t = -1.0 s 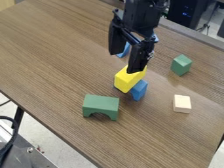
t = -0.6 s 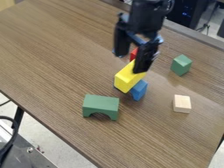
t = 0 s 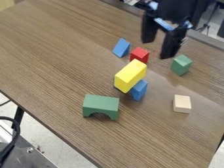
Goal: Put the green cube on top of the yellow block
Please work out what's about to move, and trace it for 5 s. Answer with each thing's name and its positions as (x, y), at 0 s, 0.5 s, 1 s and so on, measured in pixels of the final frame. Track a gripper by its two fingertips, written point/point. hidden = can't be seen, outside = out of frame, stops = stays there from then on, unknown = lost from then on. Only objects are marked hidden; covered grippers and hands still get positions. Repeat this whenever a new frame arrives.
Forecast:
green cube: (181, 65) (181, 65) (181, 65) (181, 65) (184, 68) (183, 70) (177, 66) (158, 60) (132, 57) (124, 57) (133, 60)
robot gripper: (148, 42)/(166, 58) (174, 40)/(194, 54) (179, 48)/(201, 60) (178, 55)/(201, 66) (176, 57)/(198, 69) (177, 60)/(195, 70) (174, 58)/(189, 67) (155, 52)/(170, 61) (130, 49)/(145, 58) (121, 50)/(136, 60) (131, 52)/(146, 62)

